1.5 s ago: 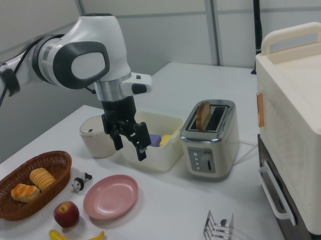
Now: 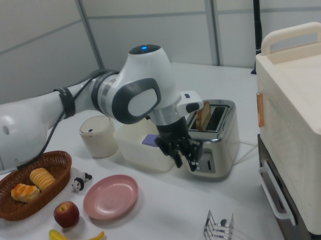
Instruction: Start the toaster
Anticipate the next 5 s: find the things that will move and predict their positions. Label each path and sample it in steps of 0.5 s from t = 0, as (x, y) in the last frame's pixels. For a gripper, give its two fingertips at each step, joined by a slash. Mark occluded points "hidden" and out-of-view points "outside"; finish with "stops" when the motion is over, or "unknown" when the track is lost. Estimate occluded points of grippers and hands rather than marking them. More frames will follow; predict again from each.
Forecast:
toaster lever: (206, 157) (206, 157) (206, 157) (206, 158) (207, 162) (207, 167) (208, 170) (207, 162) (206, 157) stops
gripper: (195, 169)/(181, 166) (207, 162)/(207, 162) (212, 162)/(212, 162) (210, 156)/(210, 156) (205, 161)/(205, 161) (207, 170)/(206, 170) (207, 170)/(207, 170) (202, 165)/(202, 165) (176, 163)/(176, 163) (150, 154)/(150, 154) (147, 155)/(139, 152)

